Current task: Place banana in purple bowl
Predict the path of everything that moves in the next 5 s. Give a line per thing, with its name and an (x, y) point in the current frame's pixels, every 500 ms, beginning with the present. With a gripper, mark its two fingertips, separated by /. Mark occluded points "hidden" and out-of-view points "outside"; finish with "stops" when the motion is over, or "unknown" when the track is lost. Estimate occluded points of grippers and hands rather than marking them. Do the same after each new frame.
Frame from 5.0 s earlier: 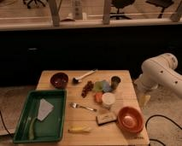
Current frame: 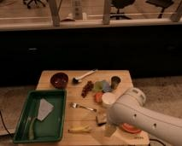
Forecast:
robot's right gripper: (106, 135)/(107, 110) (99, 136)/(101, 111) (96, 137)/(99, 113) (93, 137)/(97, 114) (91, 137)/(95, 114) (90, 137)/(94, 115) (89, 137)/(93, 115) (88, 137)/(92, 115) (88, 135)/(91, 118) (90, 130)/(91, 125) (90, 123)/(90, 121)

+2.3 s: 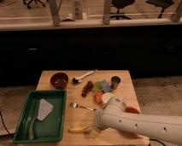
robot's right gripper: (91, 137)/(94, 114) (90, 137)/(93, 115) (89, 136)/(92, 114) (89, 137)/(92, 116) (89, 131)/(91, 121) (90, 125)/(90, 124) (89, 120)/(89, 119) (88, 120)/(89, 114) (88, 116)/(89, 114) (88, 113)/(88, 111) (87, 110)/(87, 108)

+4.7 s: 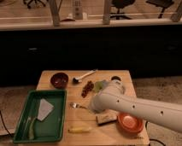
yellow banana: (80, 130) (80, 130) (80, 130) (80, 130) (80, 130) (80, 130) (80, 130) (80, 130) (79, 129) (79, 127) (79, 124)
robot's right gripper: (87, 112)/(88, 110) (86, 109)/(87, 107) (85, 104)/(86, 101) (83, 116)/(87, 101) (83, 125)/(86, 105) (81, 133)/(84, 112) (84, 137)/(85, 117) (85, 139)/(86, 119) (84, 132)/(85, 124) (85, 128)/(85, 127) (84, 127)/(84, 126)

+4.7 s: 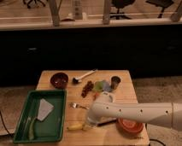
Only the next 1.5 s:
yellow banana: (79, 126) (79, 122) (79, 117) (80, 111)
robot's right gripper: (84, 128)/(84, 126) (85, 125)/(85, 124) (85, 118)/(85, 116) (86, 112)/(86, 111)

